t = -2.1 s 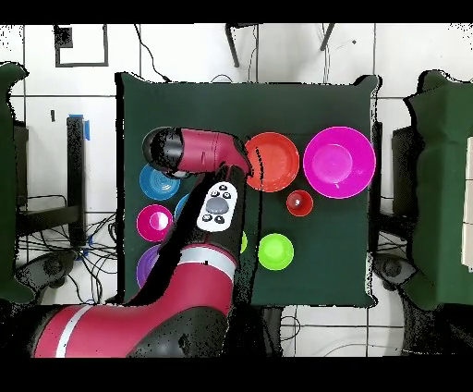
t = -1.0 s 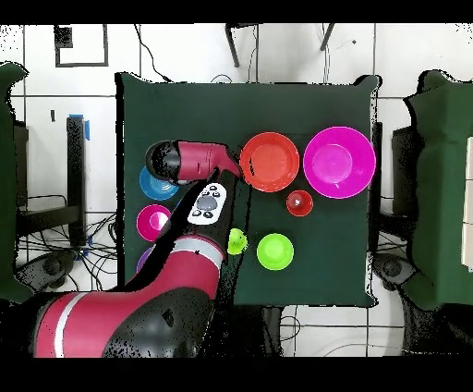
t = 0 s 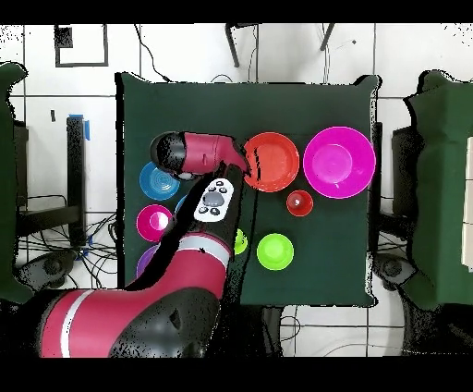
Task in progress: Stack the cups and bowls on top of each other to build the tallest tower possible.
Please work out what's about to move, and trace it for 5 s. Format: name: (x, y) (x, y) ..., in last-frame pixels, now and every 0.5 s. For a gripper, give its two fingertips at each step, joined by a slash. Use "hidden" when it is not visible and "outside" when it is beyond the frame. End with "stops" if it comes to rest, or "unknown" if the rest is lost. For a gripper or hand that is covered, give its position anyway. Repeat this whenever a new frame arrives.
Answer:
small purple cup: hidden (217, 163) (237, 153) (255, 149) (269, 153) (280, 162) (282, 165) (281, 164) (280, 161) (280, 159) (281, 157)
gripper: (209, 158)/(209, 158) (213, 164)/(213, 164) (227, 149)/(227, 149) (244, 137)/(244, 137) (263, 144)/(263, 144) (270, 155)/(270, 155) (271, 159)/(271, 159) (268, 155)/(273, 157) (261, 148)/(273, 153) (263, 146)/(276, 151) (262, 141)/(275, 146)

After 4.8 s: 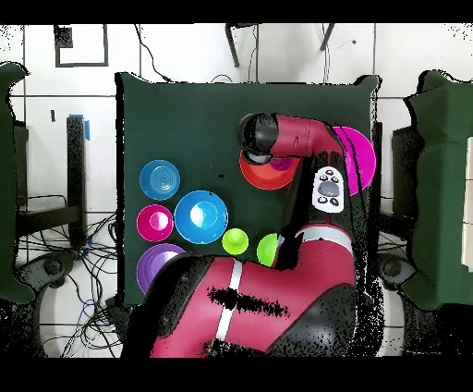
gripper: (263, 144)/(275, 149) (263, 141)/(276, 146) (267, 139)/(280, 144) (270, 133)/(284, 138) (264, 154)/(278, 159) (261, 178)/(274, 184) (259, 182)/(273, 187) (260, 185)/(274, 188) (263, 188)/(277, 191) (271, 183)/(285, 186) (280, 184)/(294, 187)

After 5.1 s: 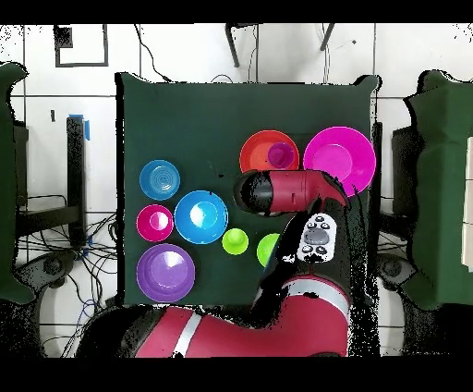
small red cup: hidden hidden hidden hidden hidden hidden (293, 216) (276, 207) (257, 183) (255, 163) (256, 163)
gripper: (283, 186)/(297, 190) (296, 194)/(310, 198) (296, 196)/(309, 200) (289, 204)/(301, 208) (289, 210)/(290, 211) (290, 210)/(290, 210) (280, 212)/(280, 212) (259, 198)/(259, 198) (245, 174)/(245, 174) (249, 155)/(249, 155) (251, 157)/(251, 157)

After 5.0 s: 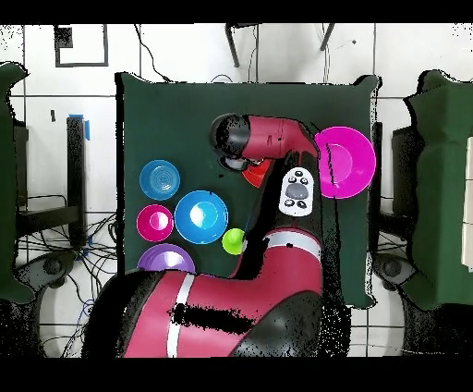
small red cup: (256, 163) (254, 166) (255, 168) (256, 169) (256, 170) (258, 179) stops
red-orange bowl: (269, 160) (268, 160) (268, 160) (268, 160) (268, 160) (267, 166) (266, 171) stops
gripper: (252, 156)/(252, 156) (245, 159)/(245, 159) (248, 161)/(248, 161) (252, 162)/(252, 162) (252, 163)/(252, 163) (251, 173)/(251, 173) (251, 179)/(252, 179) (246, 172)/(258, 177) (246, 170)/(258, 175) (246, 169)/(259, 174) (244, 165)/(257, 170)

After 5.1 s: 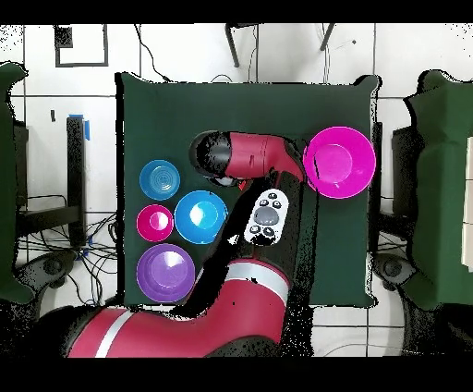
gripper: (244, 164)/(257, 170) (238, 159)/(251, 165) (221, 162)/(234, 169) (214, 182)/(226, 190) (222, 206)/(233, 216) (237, 209)/(244, 222) (243, 217)/(248, 230) (245, 220)/(250, 233) (243, 222)/(247, 236) (238, 227)/(241, 240) (231, 232)/(233, 246)

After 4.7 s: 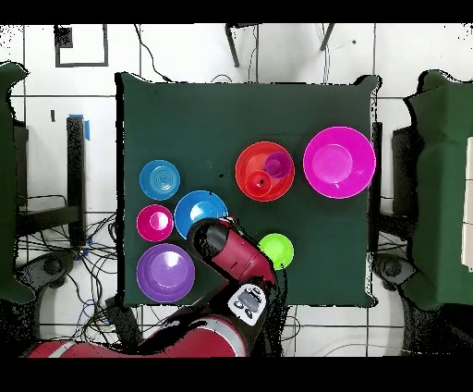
gripper: (235, 229)/(237, 242) (231, 233)/(233, 246) (233, 239)/(233, 245) (233, 243)/(233, 243) (228, 245)/(228, 245) (224, 210)/(224, 210) (227, 170)/(227, 170) (221, 144)/(221, 144) (222, 142)/(222, 142) (231, 151)/(231, 151) (239, 157)/(239, 157)

